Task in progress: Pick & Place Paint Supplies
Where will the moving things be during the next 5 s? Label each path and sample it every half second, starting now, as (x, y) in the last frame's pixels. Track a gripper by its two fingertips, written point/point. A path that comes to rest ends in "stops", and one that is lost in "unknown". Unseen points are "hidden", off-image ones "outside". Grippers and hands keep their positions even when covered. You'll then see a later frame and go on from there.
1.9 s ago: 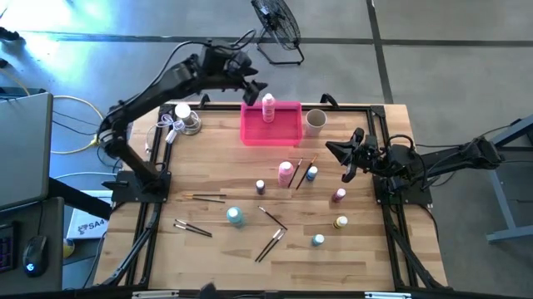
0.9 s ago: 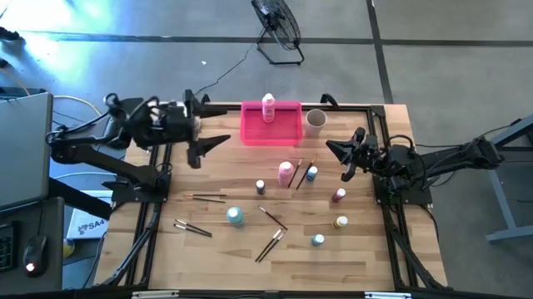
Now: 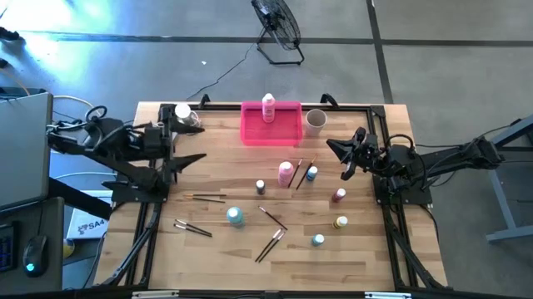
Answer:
robot's left gripper: (203, 131)/(205, 155) (195, 143)/(193, 165) (193, 153)/(187, 175) (193, 137)/(192, 157) (190, 126)/(192, 143) stops
robot's right gripper: (327, 141)/(327, 141) (327, 141)/(327, 141) (325, 149)/(325, 149) (328, 151)/(328, 151) (328, 151)/(328, 151) (328, 151)/(328, 151) (328, 151)/(328, 151) (330, 149)/(330, 149) (329, 145)/(329, 145) (314, 136)/(314, 136) (301, 134)/(301, 134)

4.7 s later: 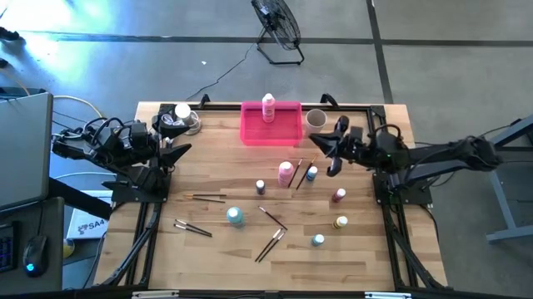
robot's right gripper: (309, 135)/(309, 135) (293, 135)/(293, 135) (288, 144)/(288, 144) (281, 152)/(281, 152) (283, 153)/(283, 153) (299, 143)/(299, 143) (301, 141)/(301, 141) (301, 140)/(301, 140) (300, 132)/(301, 129) (291, 145)/(292, 135) (285, 160)/(287, 148)

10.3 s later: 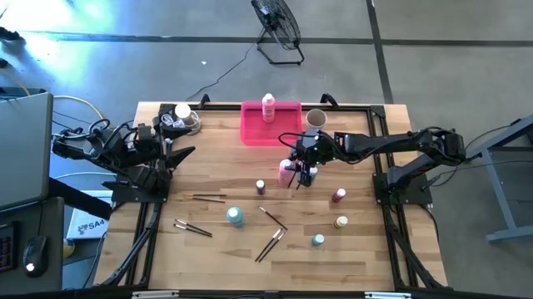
pink paint bottle with white cap: (286, 172) (286, 172) (286, 172) (285, 172) (284, 172) (284, 171) (283, 171) (285, 159) (286, 131) (285, 115) (286, 109)
robot's right gripper: (285, 168)/(286, 162) (285, 168)/(286, 162) (285, 168)/(286, 162) (285, 168)/(285, 162) (284, 168)/(285, 162) (284, 168)/(285, 161) (283, 167)/(284, 161) (287, 154)/(289, 148) (290, 125)/(292, 119) (290, 104)/(293, 99) (287, 99)/(290, 95)

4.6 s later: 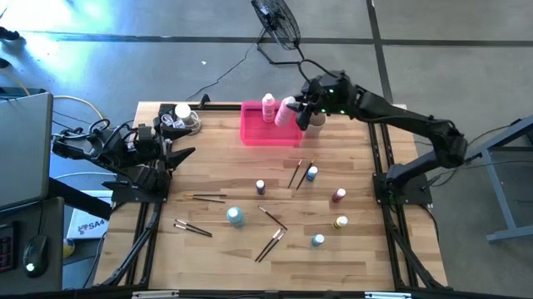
robot's right gripper: (287, 104)/(290, 99) (286, 98)/(289, 94) (286, 97)/(290, 93) (285, 100)/(288, 96) (284, 102)/(288, 98) (285, 100)/(290, 95) (288, 102)/(294, 95) (293, 99)/(297, 92) (305, 99)/(308, 91) (317, 104)/(317, 102) (323, 110)/(323, 110)

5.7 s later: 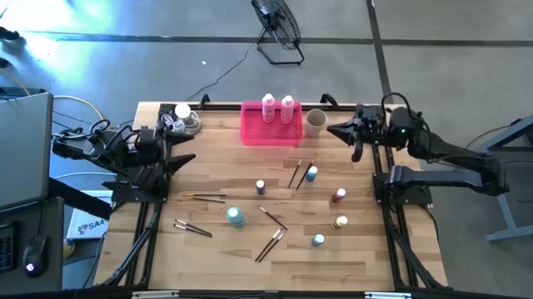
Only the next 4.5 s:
robot's left gripper: (196, 139)/(196, 157) (211, 166)/(206, 186) (230, 186)/(223, 206) (231, 189)/(222, 208) (231, 189)/(223, 208) (232, 187)/(225, 206) (229, 194)/(221, 212) (235, 199)/(228, 217) (238, 207)/(230, 224) (239, 207)/(232, 224)
robot's right gripper: (327, 128)/(327, 128) (321, 128)/(321, 128) (321, 129)/(321, 129) (320, 138)/(320, 138) (320, 134)/(320, 134) stops

